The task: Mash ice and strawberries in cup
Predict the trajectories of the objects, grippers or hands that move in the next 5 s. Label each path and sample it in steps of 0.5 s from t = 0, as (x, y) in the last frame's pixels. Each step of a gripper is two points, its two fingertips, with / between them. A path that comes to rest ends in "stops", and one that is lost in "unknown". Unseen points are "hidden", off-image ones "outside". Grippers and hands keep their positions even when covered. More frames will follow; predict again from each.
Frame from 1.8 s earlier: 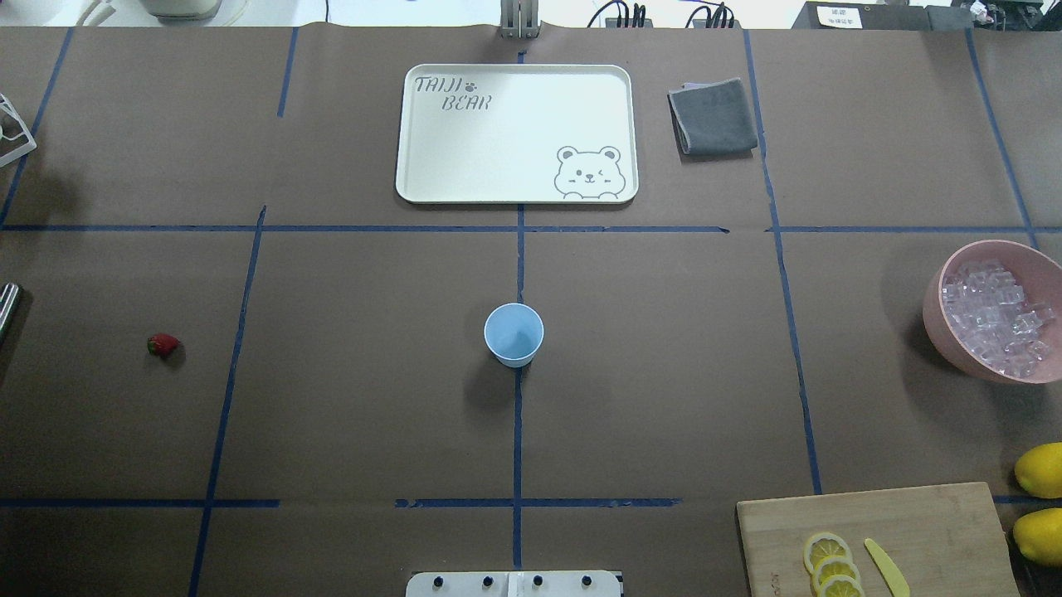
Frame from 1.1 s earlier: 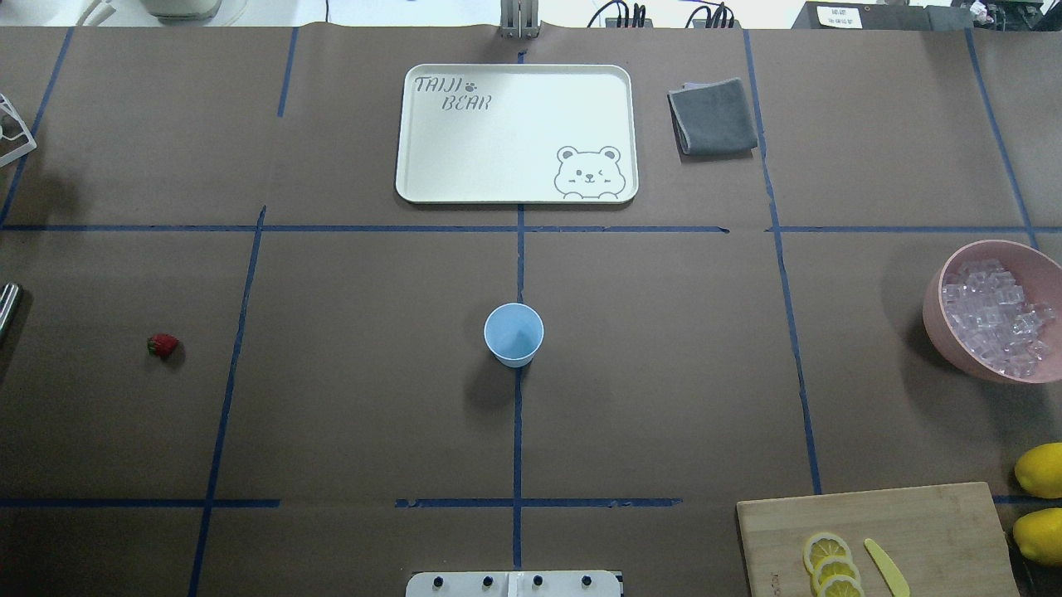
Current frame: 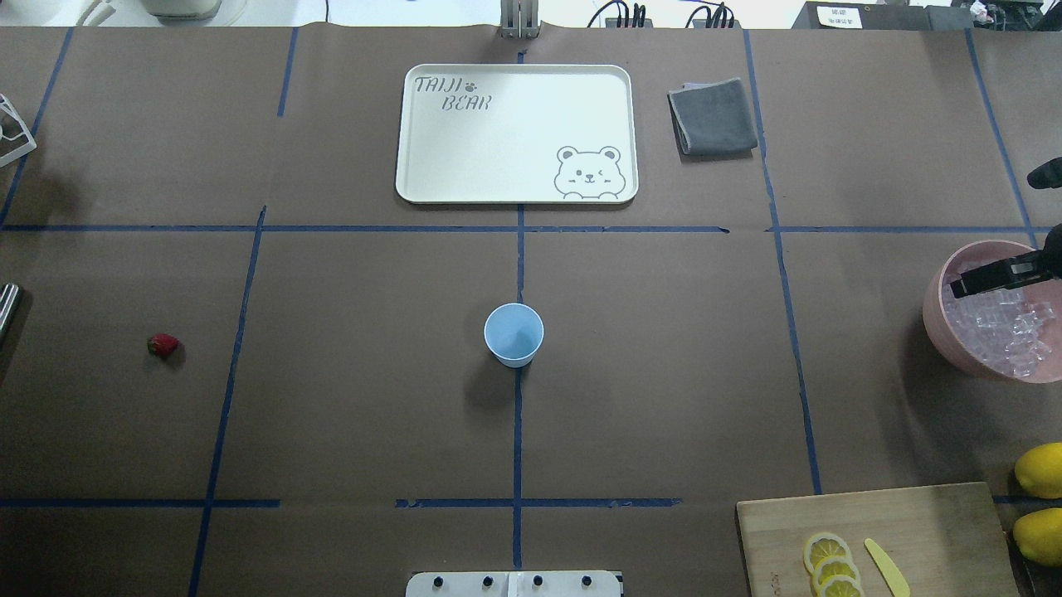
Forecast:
clear ice cube: (976, 317) (976, 317) (975, 317) (975, 317) (974, 317) (945, 276) (844, 255) (658, 284) (519, 322) (514, 330) (509, 338)
robot's right gripper: (955, 289)/(1012, 277) (956, 315)/(1009, 304) (960, 325)/(1007, 316) (963, 328)/(1004, 320) (968, 322)/(983, 319) (942, 275)/(958, 271) (792, 246)/(810, 244) (607, 294)/(626, 293) (512, 320)/(530, 320) (493, 329)/(519, 329) (482, 323)/(550, 324)

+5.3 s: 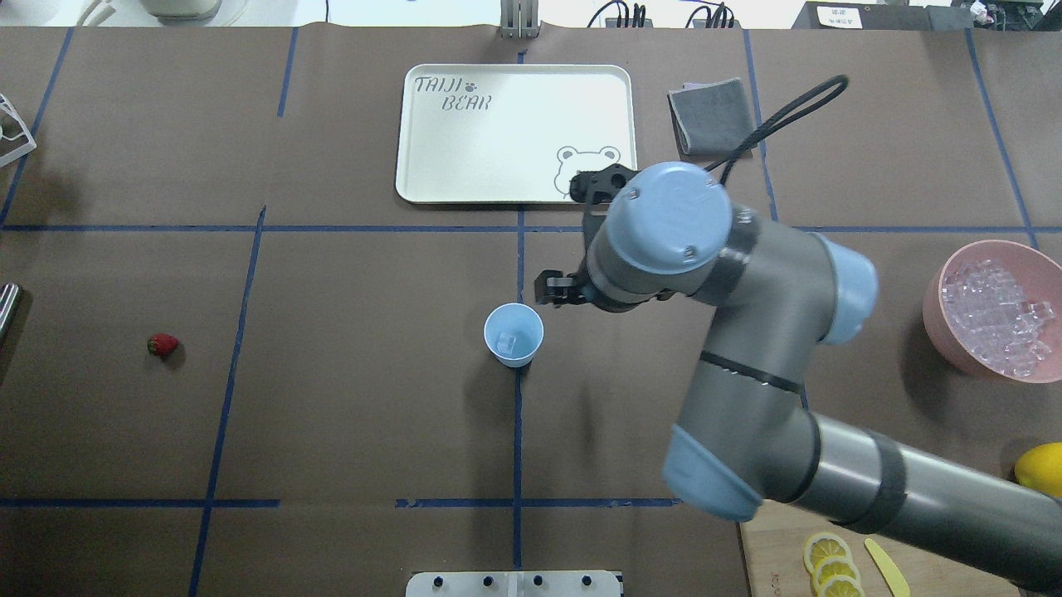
clear ice cube: (1020, 335) hidden (1020, 335) (1020, 335) (1020, 335) (1020, 335) (1020, 335) (1021, 320) (1005, 287) (867, 209) (660, 260)
robot's right gripper: (552, 301)/(620, 300) (732, 271)/(800, 259) (907, 272)/(973, 247) (980, 313)/(1039, 287) (1010, 332)/outside (1012, 335)/(1060, 319) (1012, 333)/(1034, 326) (1011, 328)/(1026, 323) (1007, 278)/(1023, 274) (861, 213)/(879, 212) (653, 258)/(671, 259)

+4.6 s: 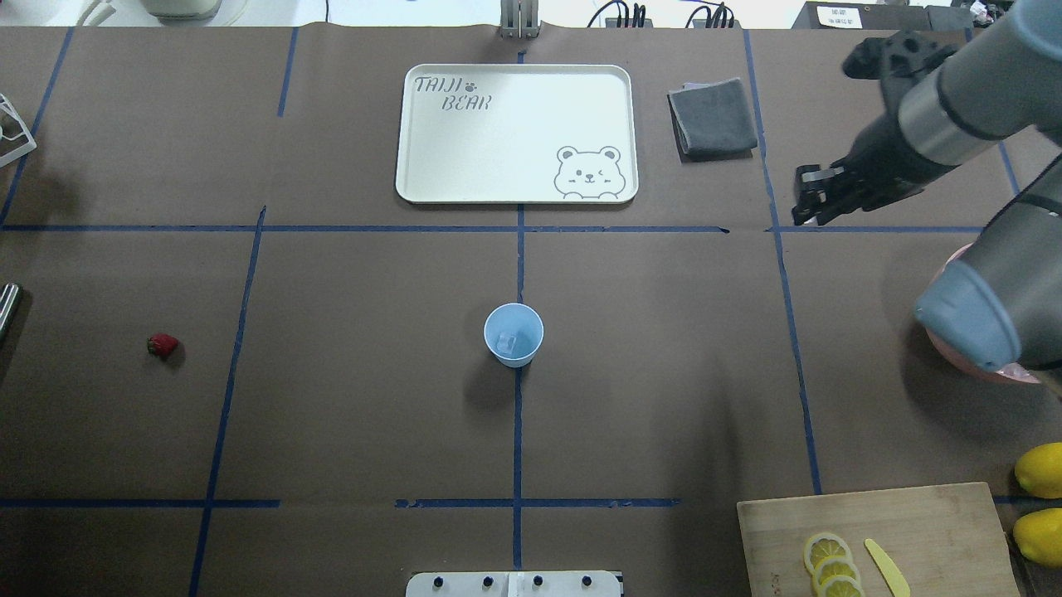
clear ice cube: (806, 219) (619, 272) (516, 304) (517, 331) (518, 348) stops
robot's right gripper: (795, 219)/(814, 219) (612, 270)/(631, 272) (512, 303)/(531, 306) (503, 326)/(521, 328) (487, 328)/(544, 334) (530, 284)/(597, 289) (736, 260)/(803, 250) (942, 271)/(1004, 250) (987, 294)/(1044, 274) (983, 299)/(1038, 281) (973, 306)/(1024, 290)

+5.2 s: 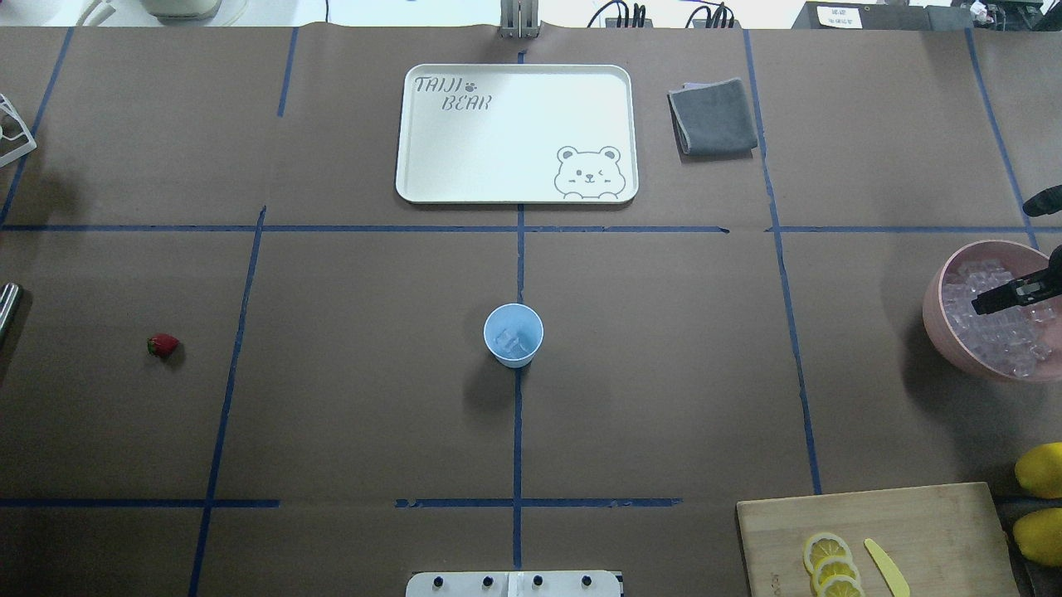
clear ice cube: (997, 305) (998, 305) (1002, 303) (989, 277) (895, 238) (719, 239) (604, 267) hidden hidden (506, 345) (506, 345)
robot's right gripper: (975, 307)/(1025, 291) (978, 307)/(1027, 292) (991, 301)/(1017, 293) (999, 284)/(1015, 279) (896, 231)/(912, 225) (698, 232)/(716, 229) (560, 281)/(580, 279) (511, 315)/(532, 314) (493, 331)/(543, 326) (484, 324)/(553, 319) (557, 273)/(623, 267)

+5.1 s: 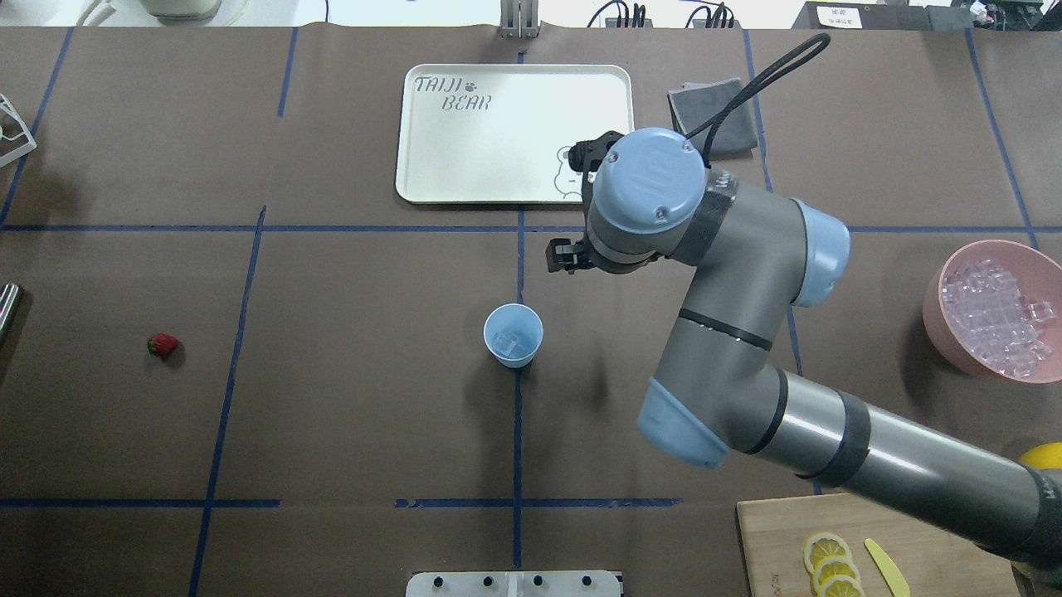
robot's left gripper: outside outside outside outside outside outside outside outside/(19, 282) (59, 313)/(118, 320) (111, 336)/(170, 341) (132, 341)/(190, 348)
robot's right gripper: (573, 266)/(639, 258) (766, 216)/(829, 196) (1007, 218)/outside outside outside stops

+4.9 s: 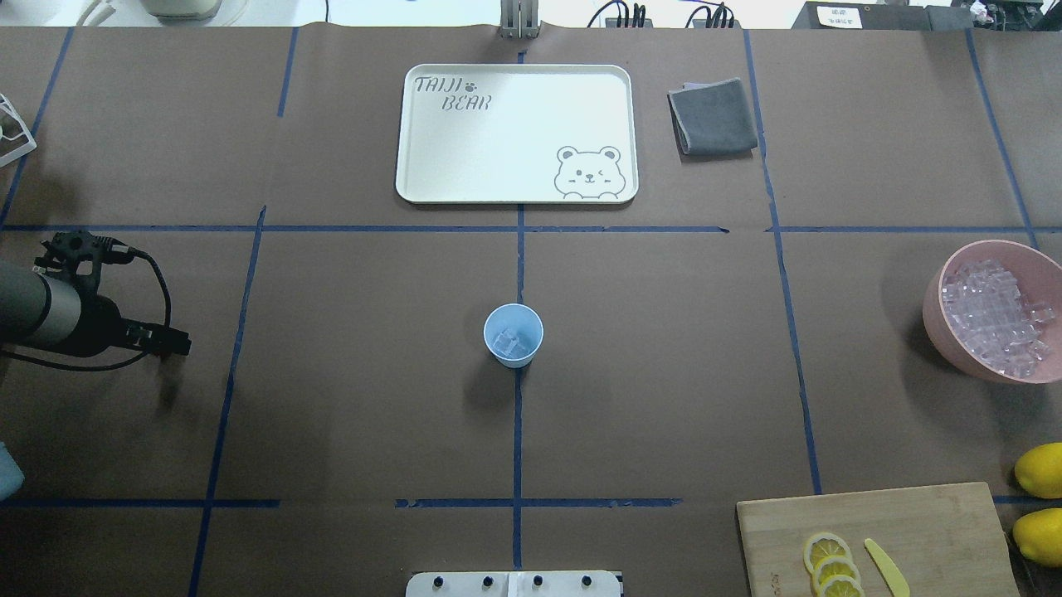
robot's left gripper: (129, 340)/(188, 347) (132, 340)/(191, 348) (131, 342)/(189, 350) (130, 342)/(188, 350) (141, 344)/(183, 349) (155, 343)/(176, 346) (173, 329)/(195, 330) (286, 297)/(310, 295) (436, 314)/(460, 306) (516, 330)/(538, 322) (517, 333)/(539, 324)

